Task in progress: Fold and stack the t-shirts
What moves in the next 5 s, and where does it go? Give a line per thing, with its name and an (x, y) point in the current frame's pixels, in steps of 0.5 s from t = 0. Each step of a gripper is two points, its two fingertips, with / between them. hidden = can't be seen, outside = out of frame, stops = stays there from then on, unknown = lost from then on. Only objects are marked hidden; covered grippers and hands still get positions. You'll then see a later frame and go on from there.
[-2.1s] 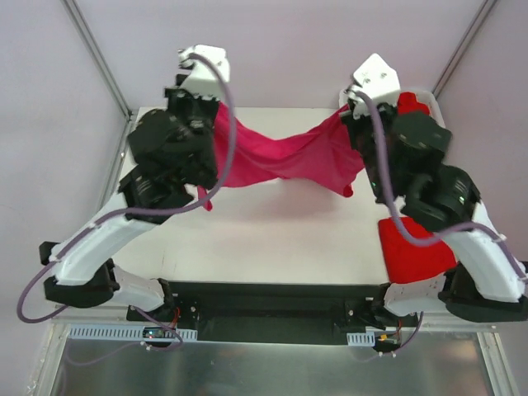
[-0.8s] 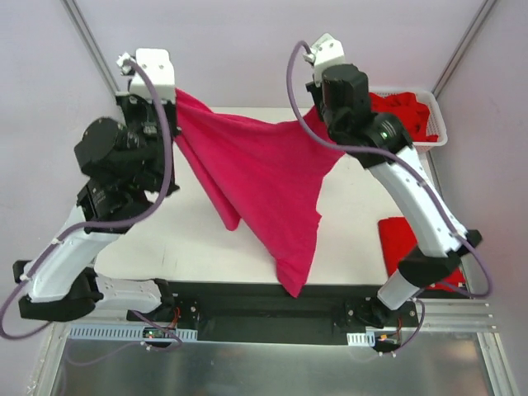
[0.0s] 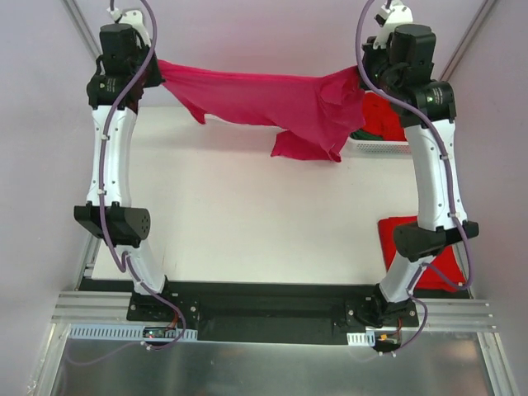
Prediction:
pink t-shirt: (276, 106) (266, 163) (258, 218) (255, 241) (266, 154) (278, 172) (259, 202) (250, 244) (257, 236) (264, 163) (266, 135)
left gripper: (163, 76)/(163, 76) (215, 145)/(215, 145) (197, 158)/(197, 158) (193, 144)/(193, 144) (207, 80)/(207, 80) (196, 122)/(196, 122) (156, 191)/(156, 191) (135, 235)/(135, 235) (183, 163)/(183, 163) (200, 85)/(200, 85) (180, 80)/(180, 80)
right gripper: (361, 73)/(361, 73) (302, 145)/(302, 145) (325, 155)/(325, 155) (331, 146)/(331, 146) (310, 91)/(310, 91) (315, 117)/(315, 117) (337, 150)/(337, 150) (344, 156)/(344, 156) (325, 135)/(325, 135) (322, 101)/(322, 101) (329, 85)/(329, 85)

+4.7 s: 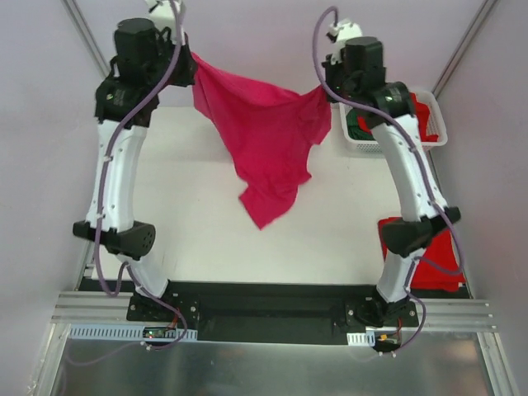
pink t-shirt: (266, 132) (266, 136) (233, 158) (243, 152) (253, 146) (258, 149) (257, 164) (247, 165) (249, 153) (235, 175) (235, 179)
left gripper: (196, 66)/(196, 66) (171, 87)/(171, 87) (136, 119)/(136, 119) (121, 122)/(121, 122) (106, 125)/(106, 125) (90, 133)/(90, 133) (81, 140)/(81, 140) (108, 113)/(108, 113) (88, 113)/(88, 113) (64, 158)/(64, 158) (27, 195)/(27, 195)
right gripper: (325, 88)/(325, 88) (332, 83)/(332, 83) (332, 110)/(332, 110) (373, 83)/(373, 83) (415, 55)/(415, 55) (432, 41)/(432, 41) (432, 44)/(432, 44) (387, 49)/(387, 49) (393, 43)/(393, 43) (407, 78)/(407, 78) (424, 76)/(424, 76)

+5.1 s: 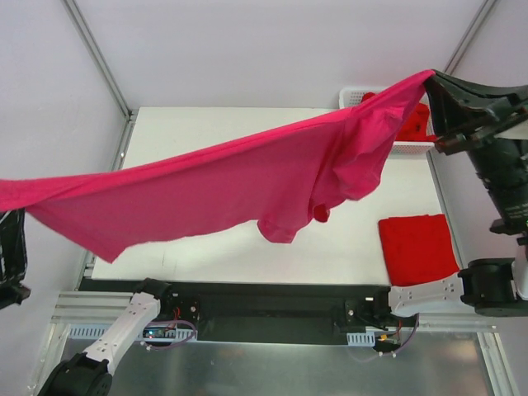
pink t-shirt: (235, 180) (226, 236) (232, 267) (260, 259) (271, 236) (268, 202) (265, 167) (271, 159) (277, 164) (279, 177) (281, 190)
left gripper: (16, 206)/(16, 206) (38, 254)/(38, 254) (79, 259)/(79, 259) (149, 194)/(149, 194) (184, 145)/(184, 145) (190, 108)/(190, 108) (196, 71)/(196, 71) (161, 93)/(182, 109) (141, 121)/(174, 148) (178, 121)/(192, 140) (215, 121)/(210, 133)
right gripper: (429, 76)/(429, 76) (395, 154)/(395, 154) (373, 193)/(373, 193) (370, 168)/(370, 168) (358, 143)/(358, 143) (339, 116)/(339, 116) (321, 90)/(321, 90) (357, 91)/(336, 102) (383, 101)/(349, 119) (350, 110)/(337, 124) (318, 119)/(325, 128)

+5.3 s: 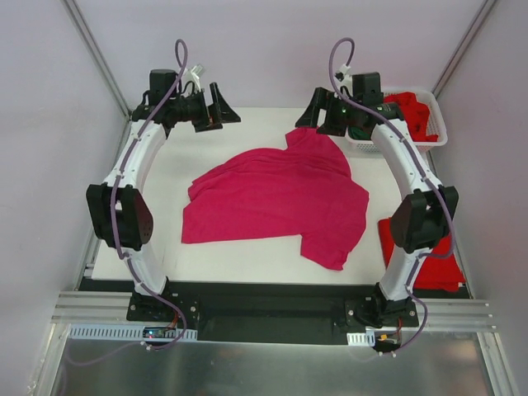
left gripper: (241, 120)/(223, 127) (243, 141)/(225, 153) (242, 158)/(225, 172) (242, 156)/(224, 169) (243, 163)/(222, 173) (243, 170)/(219, 177) (240, 177)/(215, 182) (232, 179)/(205, 181) (220, 167)/(198, 163) (211, 162)/(194, 152) (212, 175)/(191, 163)
right gripper: (295, 125)/(317, 131) (297, 134)/(318, 143) (291, 142)/(309, 155) (284, 159)/(302, 171) (281, 161)/(299, 173) (278, 162)/(296, 175) (275, 164)/(293, 176) (275, 164)/(292, 177) (273, 166)/(290, 178) (268, 169)/(286, 180) (268, 169)/(286, 179)

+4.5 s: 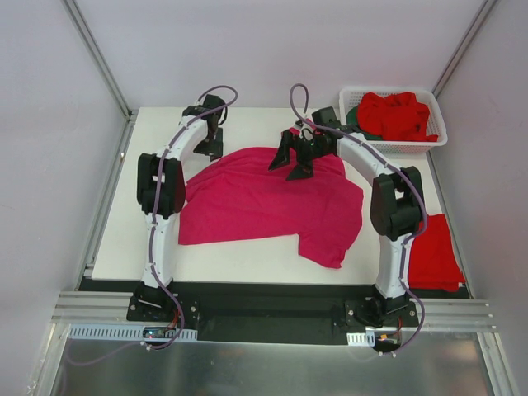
pink t-shirt: (278, 197) (278, 197) (278, 197) (278, 197) (277, 197) (272, 194) (268, 190) stops
left gripper: (211, 161)/(194, 152) (213, 175)/(191, 163) (201, 173)/(183, 155) (198, 174)/(178, 154) (201, 183)/(182, 161) (194, 177)/(174, 156) (193, 167)/(172, 149) (205, 156)/(183, 144) (212, 151)/(191, 143) (214, 155)/(192, 145) (215, 158)/(194, 147)
right gripper: (268, 169)/(286, 180) (268, 169)/(286, 179) (268, 169)/(286, 179) (266, 170)/(284, 181) (265, 172)/(282, 182) (264, 172)/(282, 182) (260, 179)/(277, 187) (257, 206)/(272, 201) (251, 226)/(265, 213) (239, 236)/(256, 221) (230, 245)/(248, 227)

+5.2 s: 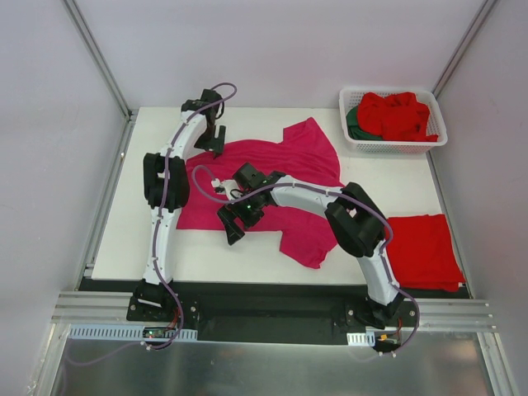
left gripper: (214, 158)/(193, 147) (206, 161)/(185, 145) (203, 159)/(182, 142) (202, 159)/(181, 142) (200, 157)/(179, 141) (198, 156)/(176, 140) (186, 154)/(163, 143) (180, 158)/(157, 145) (179, 158)/(156, 144) (181, 163)/(158, 148) (181, 163)/(158, 149)
right gripper: (230, 245)/(248, 228) (231, 249)/(248, 230) (228, 247)/(245, 228) (223, 240)/(240, 222) (224, 243)/(241, 226) (226, 250)/(242, 232) (228, 255)/(244, 237) stops

